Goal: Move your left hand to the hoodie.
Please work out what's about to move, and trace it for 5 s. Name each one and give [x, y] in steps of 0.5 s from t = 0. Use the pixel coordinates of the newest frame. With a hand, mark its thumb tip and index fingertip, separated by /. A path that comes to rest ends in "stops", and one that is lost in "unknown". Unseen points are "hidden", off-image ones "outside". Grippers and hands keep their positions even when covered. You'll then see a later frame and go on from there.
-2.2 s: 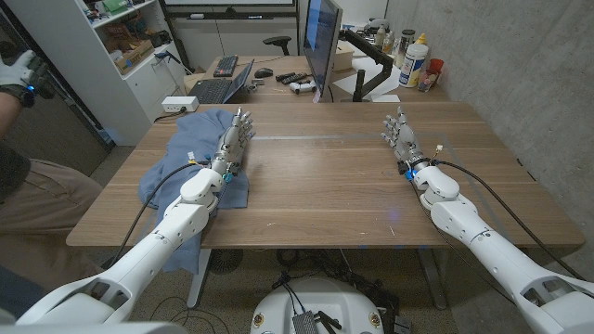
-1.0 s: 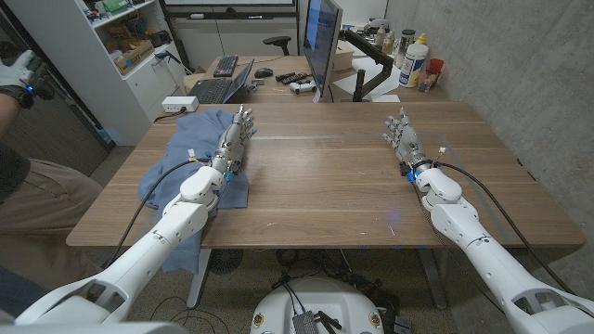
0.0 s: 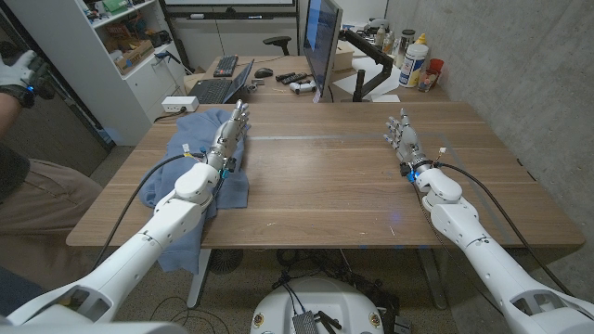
left robot hand: [239, 100]/[247, 104] [239, 96]/[245, 99] [240, 96]/[243, 98] [241, 96]/[241, 96] [240, 96]/[238, 94] [232, 94]/[230, 93] [228, 93]/[225, 90] [226, 94]/[221, 89] [228, 95]/[220, 88] [233, 96]/[221, 88] [232, 98]/[218, 89]

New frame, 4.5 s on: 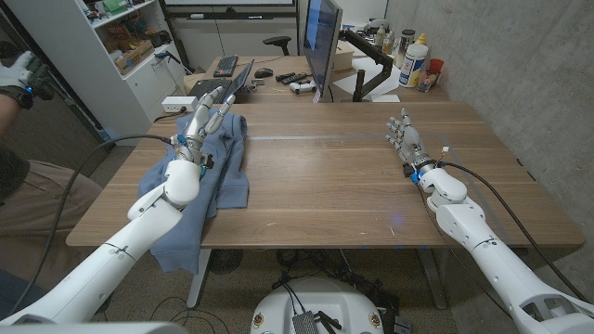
left robot hand: [233, 96]/[221, 88] [232, 98]/[218, 89] [232, 100]/[215, 89] [230, 102]/[211, 92] [225, 104]/[204, 94] [221, 106]/[199, 98] [219, 108]/[197, 101] [220, 110]/[197, 103] [220, 112]/[198, 107] [217, 114]/[195, 110] [215, 116]/[193, 112]

